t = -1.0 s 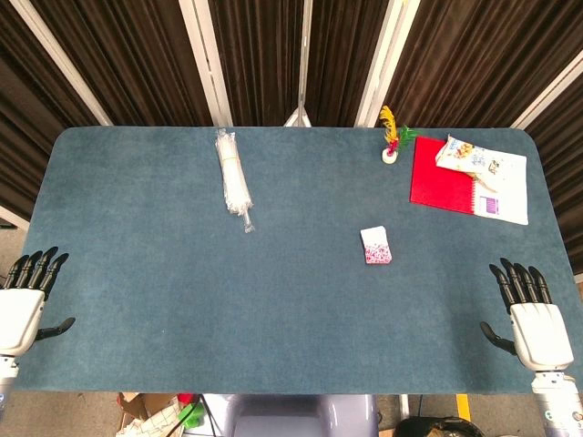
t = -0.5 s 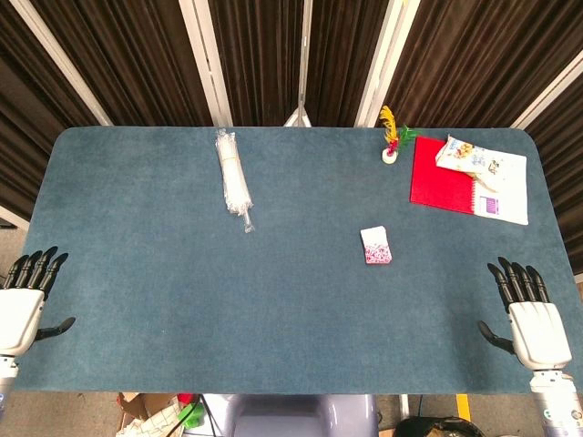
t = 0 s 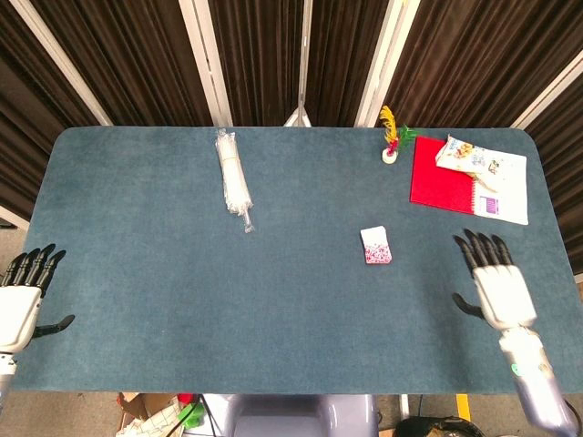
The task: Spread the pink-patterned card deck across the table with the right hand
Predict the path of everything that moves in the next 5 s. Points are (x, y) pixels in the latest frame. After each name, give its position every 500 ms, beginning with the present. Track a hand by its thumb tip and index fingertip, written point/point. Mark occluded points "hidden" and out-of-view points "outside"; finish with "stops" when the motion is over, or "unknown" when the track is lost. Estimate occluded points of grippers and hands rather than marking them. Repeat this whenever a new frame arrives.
pink-patterned card deck: (375, 245) (375, 245) (375, 245) (375, 245) (376, 245) (376, 246) (371, 246) (349, 251) (337, 263) stops
pink-patterned card stack: hidden hidden hidden hidden hidden (375, 247) (370, 247) (348, 252) (336, 263) stops
right robot hand: (454, 294)/(455, 236) (399, 269)/(390, 216) (379, 269)/(372, 220) (377, 269)/(370, 220) (374, 266)/(367, 220) (375, 267)/(368, 227) (369, 267)/(362, 226) (350, 273)/(340, 231) (338, 284)/(328, 242) (340, 286)/(328, 243) (343, 285)/(333, 245)

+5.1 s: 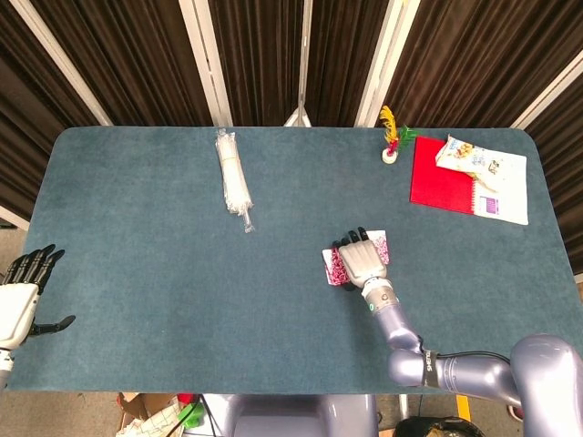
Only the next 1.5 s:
pink-patterned card deck: (342, 264) (356, 258) (388, 250) (414, 250)
right robot hand: (343, 285)/(333, 245) (359, 279)/(349, 238) (394, 271)/(387, 229) (415, 270)/(414, 230)

